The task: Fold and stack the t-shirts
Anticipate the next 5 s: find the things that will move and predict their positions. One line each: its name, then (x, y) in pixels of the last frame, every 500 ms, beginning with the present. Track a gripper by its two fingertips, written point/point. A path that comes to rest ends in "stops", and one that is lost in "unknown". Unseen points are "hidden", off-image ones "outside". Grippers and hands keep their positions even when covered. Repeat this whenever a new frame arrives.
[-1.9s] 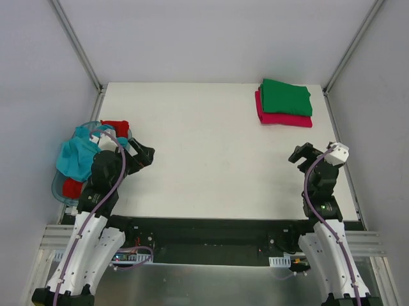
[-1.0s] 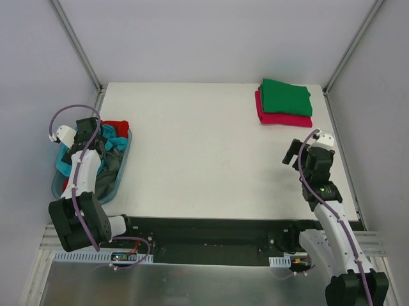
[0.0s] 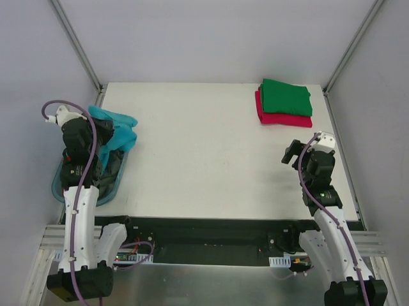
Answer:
teal t-shirt: (110, 135) (173, 124) (225, 124) (222, 146) (218, 169) (217, 171) (217, 171) (216, 171) (211, 170) (209, 170) (208, 170)
robot's left gripper: (110, 120)/(110, 120) (157, 76)/(157, 76) (232, 92)/(232, 92) (156, 121)/(177, 118) (167, 159)/(188, 157) (211, 154)/(228, 156) (223, 158)/(225, 158) (208, 150)/(208, 150) (160, 157)/(160, 157) (154, 159)/(154, 159) (153, 160)/(153, 160)
robot's right gripper: (288, 149)/(310, 154) (286, 146)/(307, 152) (285, 146)/(306, 151) (280, 148)/(301, 152) (254, 157)/(273, 158) (258, 167)/(278, 172) (263, 171)/(283, 176) (252, 175)/(271, 177) (237, 172)/(256, 174) (230, 174)/(243, 174) (238, 175)/(252, 175)

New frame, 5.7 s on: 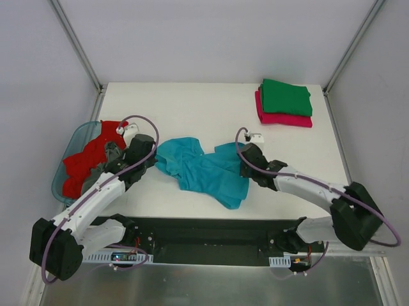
teal t-shirt: (206, 170) (220, 152) (218, 139) (205, 119) (209, 131) (213, 144) (216, 156) stops
robot's left gripper: (149, 156)/(149, 156) (122, 120)/(122, 120) (104, 87)/(104, 87) (123, 42)/(123, 42) (113, 89)/(113, 89) (150, 180)/(150, 180) (152, 184)/(163, 174) (153, 172)/(165, 162) (170, 188)/(188, 181) (185, 213)/(203, 212) (181, 180)/(201, 180)
robot's right gripper: (244, 167)/(244, 167) (295, 121)/(295, 121) (327, 102)/(327, 102) (287, 70)/(287, 70) (284, 98)/(284, 98) (278, 164)/(278, 164) (281, 168)/(303, 176) (246, 177)/(266, 179) (242, 186)/(261, 192) (249, 185)/(268, 192) (251, 189)/(271, 193)

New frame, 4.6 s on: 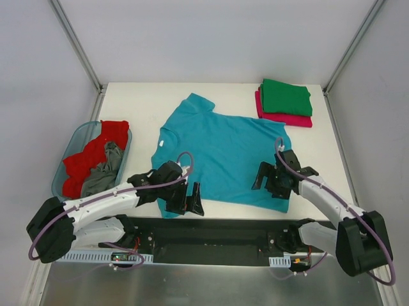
robot's left gripper: (186, 212)/(204, 213) (172, 173)/(192, 169) (168, 178)/(186, 170) (168, 178)/(186, 169) (161, 184)/(180, 175) (163, 173)/(182, 165) (172, 152)/(191, 145) (163, 151)/(180, 143) (163, 151)/(180, 142) (168, 174)/(188, 170) (159, 221)/(176, 219)
robot's right gripper: (253, 188)/(272, 195) (236, 193)/(255, 193) (184, 200)/(199, 197) (194, 204)/(194, 204) (196, 210)/(204, 209) (226, 172)/(246, 175) (259, 132)/(277, 139) (261, 124)/(278, 131) (264, 120)/(281, 127) (279, 129)/(298, 138) (278, 160)/(297, 172)

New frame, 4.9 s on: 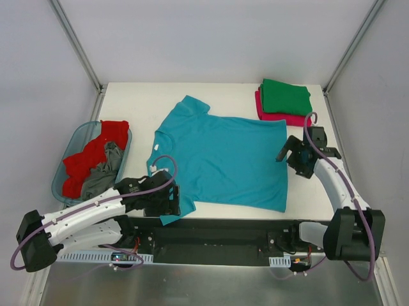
robot's left gripper: (161, 215)/(179, 213) (158, 224)/(172, 221) (164, 223)/(169, 222) (171, 220)/(171, 220) (173, 218)/(173, 218) (172, 217)/(173, 217) (173, 214)/(173, 214) (173, 212)/(173, 212) (173, 211)/(174, 211) (173, 207)/(174, 207) (177, 178)/(177, 178)
robot's right gripper: (278, 160)/(296, 172) (278, 163)/(296, 175) (279, 161)/(298, 173) (276, 181)/(293, 195) (269, 195)/(283, 211) (270, 198)/(285, 214) (270, 199)/(285, 216) (270, 202)/(283, 218) (276, 202)/(281, 209) (280, 206)/(280, 206) (279, 191)/(279, 191)

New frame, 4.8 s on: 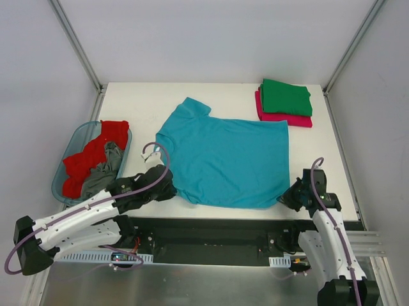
teal t-shirt: (220, 159) (220, 151) (220, 148) (220, 145) (220, 144) (220, 144) (220, 151) (219, 168) (219, 175) stops
robot's left gripper: (175, 190)/(175, 190) (177, 159)/(177, 159) (178, 139)/(178, 139) (172, 136)/(172, 136) (170, 132)/(179, 130) (170, 140)/(190, 135) (171, 163)/(190, 157) (165, 189)/(183, 181) (164, 173)/(184, 166) (175, 117)/(194, 115) (176, 120)/(187, 120)
robot's right gripper: (279, 199)/(279, 199) (279, 176)/(279, 176) (280, 159)/(280, 159) (280, 158)/(280, 158) (280, 150)/(286, 157) (269, 149)/(285, 160) (265, 163)/(282, 174) (270, 186)/(287, 199) (277, 174)/(295, 186) (278, 165)/(299, 174) (278, 164)/(298, 173)

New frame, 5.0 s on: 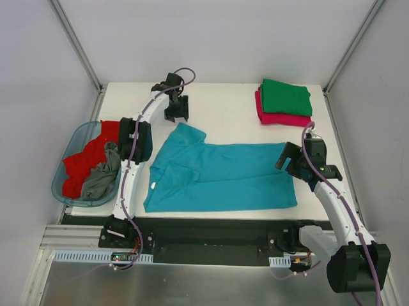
teal t-shirt: (219, 175) (219, 175) (219, 175) (219, 176) (220, 177) (220, 176) (221, 176) (221, 177) (222, 178) (222, 182) (223, 183)
robot's left gripper: (177, 121)/(187, 120) (187, 126)/(187, 126) (187, 127)/(187, 127) (187, 139)/(187, 139) (188, 142)/(188, 142) (187, 145)/(187, 145) (186, 147)/(186, 147) (186, 143)/(186, 143) (183, 152)/(183, 152) (178, 164)/(178, 164) (174, 169)/(174, 169)
robot's right gripper: (278, 164)/(298, 173) (278, 164)/(298, 173) (279, 155)/(299, 165) (277, 139)/(293, 145) (280, 144)/(291, 149) (280, 144)/(290, 147) (283, 144)/(287, 145) (284, 144)/(284, 144) (284, 147)/(284, 147) (290, 151)/(290, 151) (292, 151)/(292, 151)

